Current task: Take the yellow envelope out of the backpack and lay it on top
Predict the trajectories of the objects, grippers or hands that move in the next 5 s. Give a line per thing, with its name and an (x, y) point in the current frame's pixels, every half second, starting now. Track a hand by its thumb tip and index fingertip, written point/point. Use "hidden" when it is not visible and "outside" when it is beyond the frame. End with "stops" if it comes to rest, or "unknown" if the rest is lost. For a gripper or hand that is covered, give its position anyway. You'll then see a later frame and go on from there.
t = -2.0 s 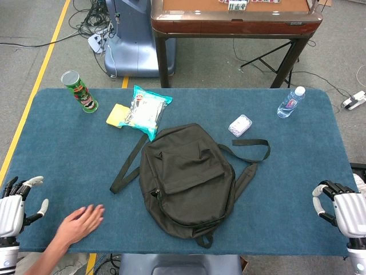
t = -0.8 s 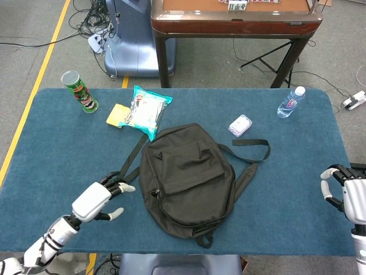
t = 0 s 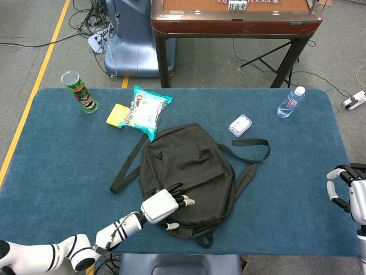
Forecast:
left robot hand: (179, 225)/(194, 202) (193, 221)/(206, 195) (193, 207)/(202, 193) (190, 187)/(193, 180) (188, 193)/(189, 188) (183, 175)/(181, 168) (172, 158)/(169, 152) (169, 156)/(166, 150) (169, 160)/(166, 154) (166, 160)/(164, 153) (162, 157)/(159, 151)
right robot hand: (329, 182)/(328, 177) (333, 183)/(332, 179) (336, 185)/(335, 180) (335, 184)/(334, 180) (331, 184)/(330, 180) (308, 187)/(306, 182) (245, 193)/(242, 187) (214, 196)/(209, 185) (210, 201)/(204, 189) (204, 201)/(196, 187) (199, 197)/(193, 184)

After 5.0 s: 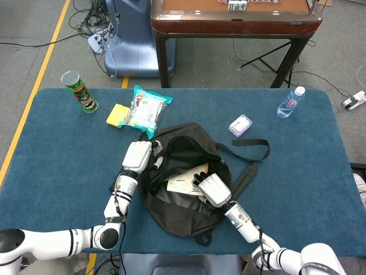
white and yellow envelope: (189, 174) (187, 173) (184, 171) (185, 170) (187, 174) (221, 155) (245, 140) (241, 132) (214, 138) (194, 154) (201, 156)
left robot hand: (162, 157)/(159, 151) (157, 157)/(153, 151) (154, 156)/(149, 150) (152, 156)/(148, 150) (153, 157)/(149, 151) (154, 169)/(152, 162) (158, 189)/(161, 173) (152, 192)/(157, 164) (131, 174)/(132, 143) (109, 164)/(107, 132) (85, 165)/(79, 134)
right robot hand: (200, 197)/(193, 184) (197, 194)/(190, 182) (191, 190)/(187, 182) (193, 187)/(190, 181) (196, 188)/(195, 182) (235, 171)/(237, 165) (260, 154)/(263, 148) (252, 143)/(255, 136) (221, 147)/(221, 138) (203, 163)/(192, 132) (243, 165)/(236, 135)

